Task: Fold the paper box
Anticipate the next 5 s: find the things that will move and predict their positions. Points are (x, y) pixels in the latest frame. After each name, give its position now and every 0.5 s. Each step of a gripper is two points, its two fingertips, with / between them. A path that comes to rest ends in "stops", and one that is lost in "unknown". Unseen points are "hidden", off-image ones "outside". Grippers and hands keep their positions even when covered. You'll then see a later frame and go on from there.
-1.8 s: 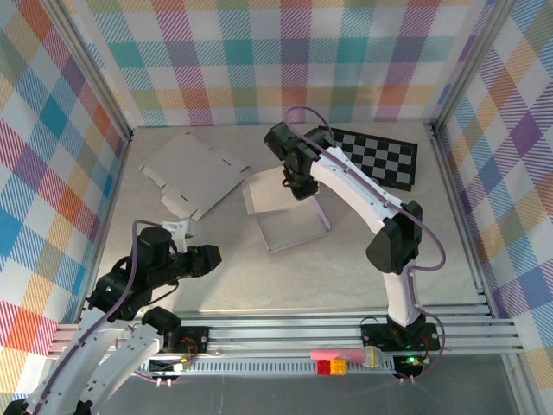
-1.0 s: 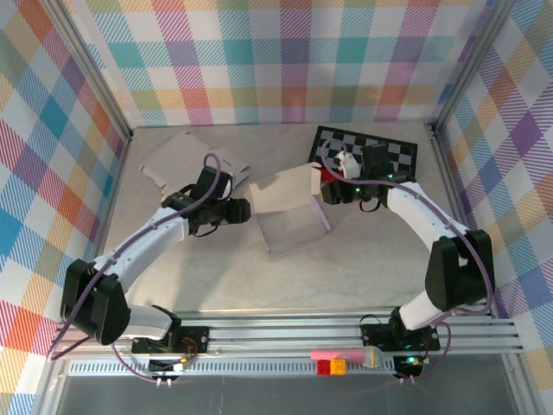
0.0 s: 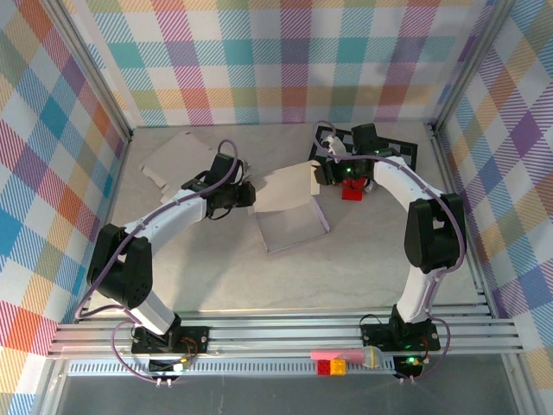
lavender paper box: (286, 207) (287, 205) (289, 203) (283, 201) (279, 193) (284, 201) (289, 208) (292, 212) (293, 213) (290, 221) (286, 232)
robot's left gripper: (246, 195)/(251, 195) (249, 194)/(249, 194) (249, 191)/(250, 190) (248, 183)/(248, 183) (248, 185)/(248, 185) (254, 192)/(254, 192) (260, 195)/(260, 195) (261, 196)/(261, 196) (261, 198)/(262, 198) (257, 214)/(261, 215) (249, 230)/(261, 230)
robot's right gripper: (314, 177)/(319, 174) (314, 177)/(316, 176) (315, 176)/(316, 176) (312, 180)/(312, 180) (308, 181)/(308, 181) (306, 195)/(314, 195) (301, 202)/(320, 209) (326, 167)/(341, 183) (318, 185)/(333, 199) (312, 213)/(325, 224) (308, 227)/(319, 236)

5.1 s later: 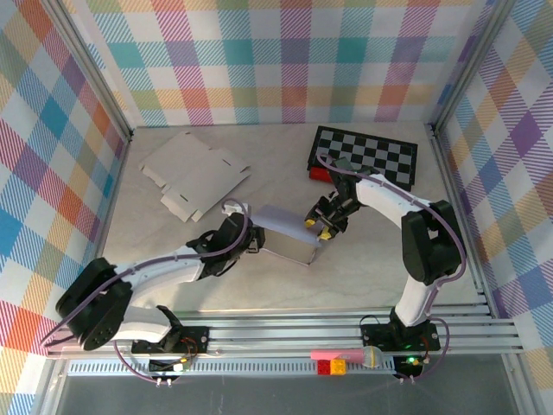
robot's left gripper: (247, 232)/(260, 232) (230, 237)/(249, 234) (223, 195)/(242, 189) (243, 211)/(255, 209) (245, 224)/(256, 223) (248, 227)/(258, 226) (251, 231)/(259, 230) (250, 224)/(261, 223) (256, 230)/(264, 228) (258, 231)/(264, 230) (265, 228)/(266, 228)
robot's right gripper: (308, 227)/(319, 235) (310, 226)/(318, 232) (312, 225)/(320, 231) (312, 225)/(321, 231) (313, 229)/(325, 237) (313, 238)/(325, 245) (315, 241)/(322, 245) (317, 234)/(330, 240) (313, 232)/(328, 240) stops

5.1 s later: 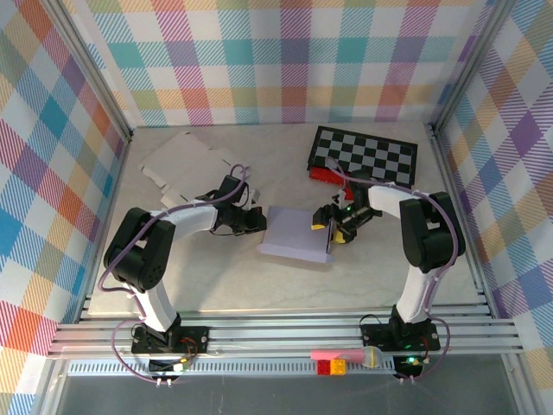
lavender paper box: (296, 234) (297, 229) (295, 225) (295, 221) (299, 227) (301, 234) (299, 236) (296, 237) stops
robot's left gripper: (266, 228)/(266, 228) (264, 227)/(264, 227) (261, 228)/(264, 226) (258, 206)/(267, 208) (270, 227)/(277, 245) (274, 230)/(279, 249) (282, 233)/(284, 241) (279, 237)/(281, 244) (271, 240)/(274, 246) stops
robot's right gripper: (312, 229)/(328, 239) (312, 226)/(327, 237) (308, 220)/(317, 229) (308, 216)/(313, 226) (316, 220)/(320, 230) (319, 226)/(323, 235) (325, 226)/(328, 241) (348, 206)/(354, 225) (325, 215)/(338, 229) (318, 216)/(328, 228) (317, 220)/(323, 227)

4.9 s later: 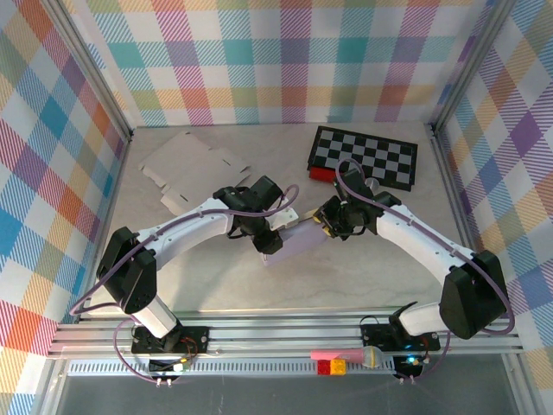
robot's left gripper: (270, 238)/(276, 247) (271, 239)/(275, 245) (263, 240)/(266, 247) stops
robot's right gripper: (317, 220)/(323, 227) (320, 203)/(332, 210) (325, 200)/(336, 200) (315, 205)/(325, 205) (312, 209)/(319, 209) (315, 213)/(320, 212) (317, 211)/(320, 210) (318, 210)/(318, 209) (317, 209)/(320, 208) stops

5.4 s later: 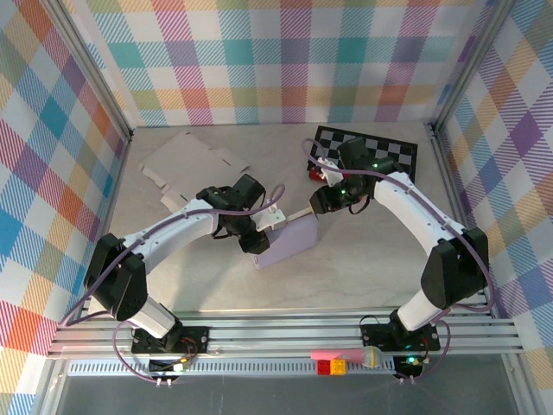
robot's left gripper: (262, 241)/(264, 247) (261, 241)/(264, 247) (261, 242)/(264, 248) (262, 242)/(264, 248) (261, 240)/(264, 246) (260, 235)/(264, 243) (258, 227)/(267, 240) (249, 220)/(260, 233) (244, 227)/(251, 232) (243, 225)/(250, 230) (235, 219)/(244, 225)

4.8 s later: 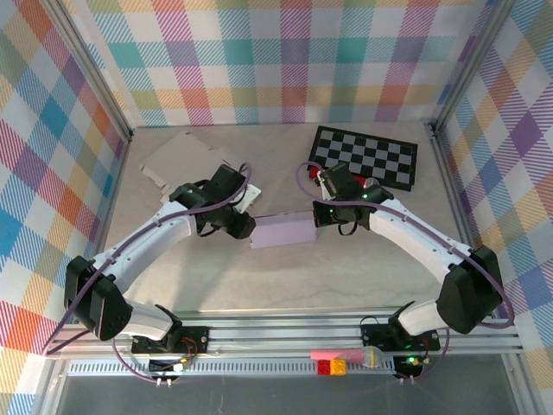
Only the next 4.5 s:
robot's left gripper: (239, 221)/(248, 228) (237, 218)/(245, 224) (241, 220)/(244, 223) (244, 220)/(244, 220) (246, 221)/(246, 221) (248, 223)/(248, 223) (249, 223)/(249, 223) (249, 220)/(249, 220) (250, 222)/(250, 222) (250, 226)/(250, 226)

